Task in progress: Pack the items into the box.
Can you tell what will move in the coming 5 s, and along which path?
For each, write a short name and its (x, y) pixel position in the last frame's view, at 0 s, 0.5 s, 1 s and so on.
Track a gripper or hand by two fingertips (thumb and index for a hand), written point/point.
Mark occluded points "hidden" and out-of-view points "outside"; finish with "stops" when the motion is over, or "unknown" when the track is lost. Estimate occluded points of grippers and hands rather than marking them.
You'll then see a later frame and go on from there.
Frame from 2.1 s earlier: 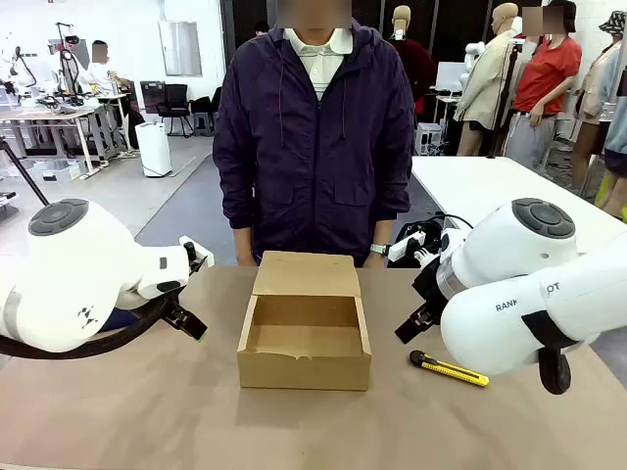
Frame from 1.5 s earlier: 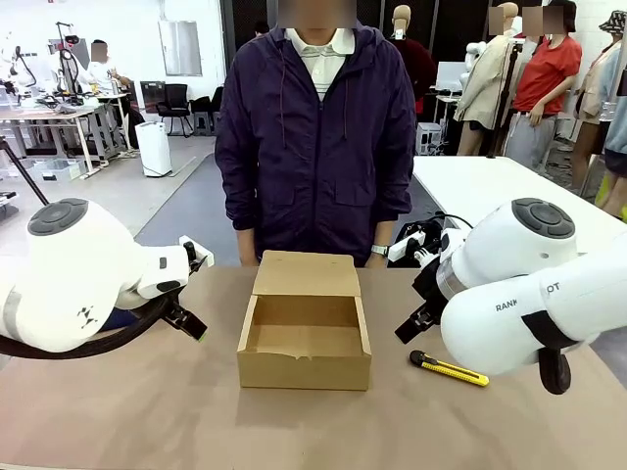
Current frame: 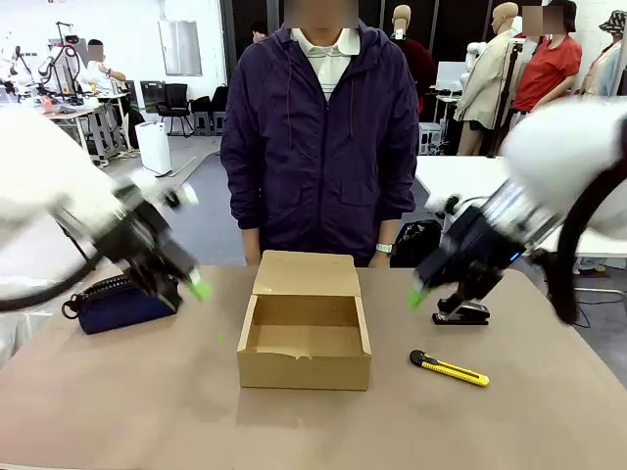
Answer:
hand on the left: (263, 276)/(256, 287) (263, 275)/(257, 286) (268, 271)/(263, 283) (273, 266)/(266, 278) (257, 271)/(249, 282) (253, 272)/(245, 283) (254, 271)/(246, 283) (260, 271)/(253, 282) stops
hand on the right: (366, 278)/(372, 290) (367, 268)/(374, 278) (375, 256)/(385, 264) (392, 300)/(421, 325) (385, 304)/(417, 327) (383, 300)/(415, 321) (376, 277)/(392, 292) (374, 260)/(371, 268) (379, 275)/(384, 287) stops
robot's left gripper: (208, 301)/(184, 307) (51, 198)/(46, 241) outside outside stops
robot's right gripper: (445, 314)/(410, 305) (593, 244)/(588, 193) outside outside outside (554, 303)/(524, 265) (504, 344)/(457, 351) (506, 344)/(460, 352) (492, 358)/(447, 364) (479, 371)/(435, 376) (475, 373)/(431, 381)

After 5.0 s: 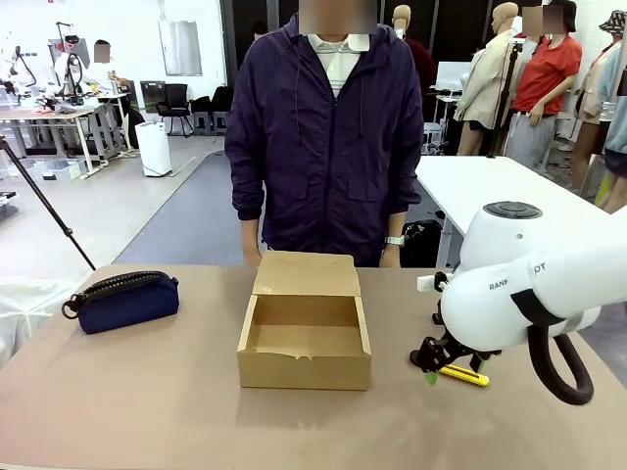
yellow utility knife: (450, 368) (450, 368) (450, 368) (449, 367) (449, 365) (448, 363) (449, 359) (449, 354) (451, 345) (458, 326) (468, 303)
robot's right gripper: (475, 373)/(431, 381) (449, 337)/(435, 366) (452, 335)/(455, 369) (458, 341)/(453, 374) (456, 345)/(450, 377) (450, 352)/(445, 378) (446, 362)/(444, 372) (443, 370)/(443, 370) (442, 370)/(442, 370) (465, 318)/(465, 318) (469, 311)/(469, 311)

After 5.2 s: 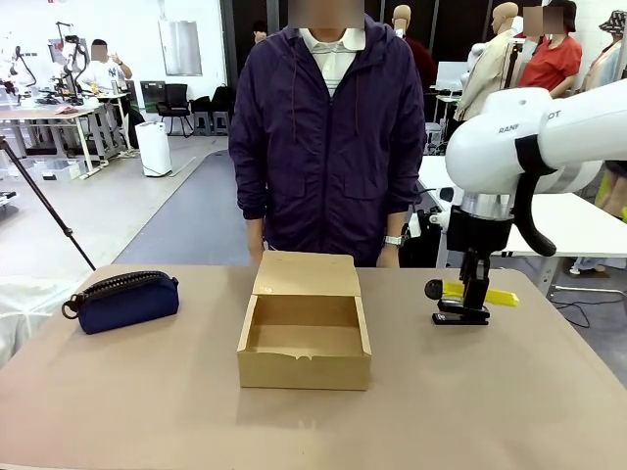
yellow utility knife: (471, 294) (363, 298) (304, 304) (304, 310) (306, 328) (308, 349) stops
robot's right gripper: (467, 312)/(467, 312) (369, 315)/(369, 315) (304, 317)/(304, 317) (306, 318)/(306, 319) (303, 313)/(304, 329) (306, 302)/(307, 332) (349, 277)/(347, 303) (500, 271)/(490, 285) (521, 284)/(510, 299) (541, 294)/(509, 275) (567, 300)/(538, 243)

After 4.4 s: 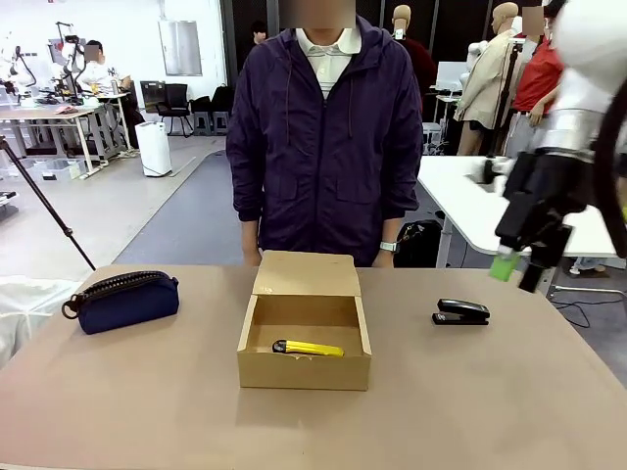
hand on the left: (263, 269)/(255, 281) (263, 269)/(255, 281) (263, 268)/(255, 280) (226, 243)/(214, 253) (202, 237)/(184, 253) (190, 238)/(167, 259) (188, 236)/(167, 258) (208, 244)/(190, 263) (227, 252)/(213, 269) (247, 261)/(237, 275) (263, 268)/(256, 279)
robot's left gripper: outside outside outside outside outside outside (32, 235)/(6, 268) (186, 248)/(149, 244) (177, 249)/(141, 239) (183, 252)/(151, 241) (179, 252)/(158, 237)
robot's right gripper: (524, 292)/(497, 282) (575, 303)/(540, 251) (534, 276)/(529, 217) (546, 291)/(533, 231) stops

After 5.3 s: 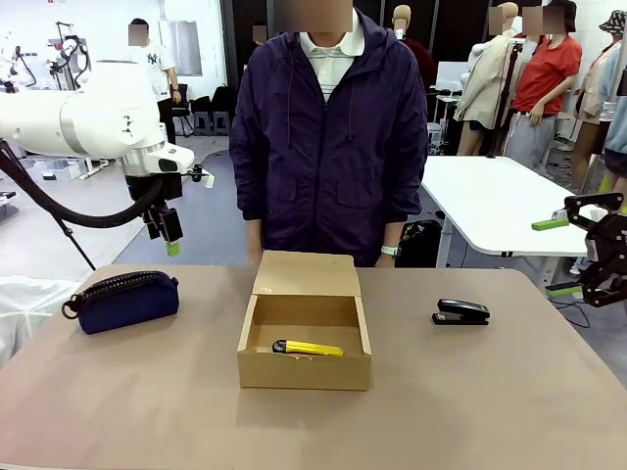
navy zippered pencil case: (124, 303) (124, 303) (124, 303) (124, 303) (124, 304) (124, 307) (125, 309) (117, 294) (75, 219) (75, 214) (177, 248)
robot's left gripper: (179, 252)/(158, 237) (175, 254)/(158, 238) (170, 255)/(153, 239) (132, 276)/(124, 255) (126, 317)/(124, 296) (126, 326)/(124, 310) (126, 320)/(126, 313) (125, 311)/(125, 310) (85, 235)/(85, 234) (78, 224)/(78, 223) (157, 248)/(157, 247)

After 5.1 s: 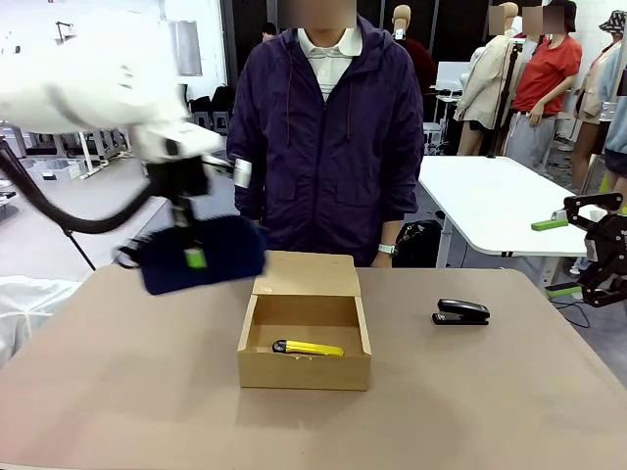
navy zippered pencil case: (197, 255) (291, 290) (301, 309) (301, 337) (301, 346) stops
hand on the left: outside (263, 268)/(256, 280) (263, 269)/(256, 280) (263, 269)/(256, 281) (263, 269)/(256, 281) (265, 268)/(258, 280) (266, 268)/(259, 280) (266, 268)/(260, 280) (265, 215)/(259, 221) (261, 126)/(257, 122) (258, 37)/(256, 23)
hand on the right: (369, 279)/(374, 291) (369, 279)/(374, 291) (370, 279)/(375, 291) (371, 279)/(376, 291) (372, 279)/(377, 291) (373, 279)/(378, 291) (373, 279)/(378, 291) (373, 279)/(378, 291) (376, 223)/(381, 229) (382, 130)/(387, 126) (387, 36)/(392, 23)
robot's left gripper: (192, 261)/(192, 260) (292, 299)/(293, 297) (304, 313)/(304, 311) (298, 348)/(298, 346) (299, 360)/(302, 350) (299, 352)/(305, 329) (294, 304)/(294, 279) (171, 223)/(159, 226) (38, 245)/(15, 273) (48, 239)/(25, 267) (45, 239)/(23, 267)

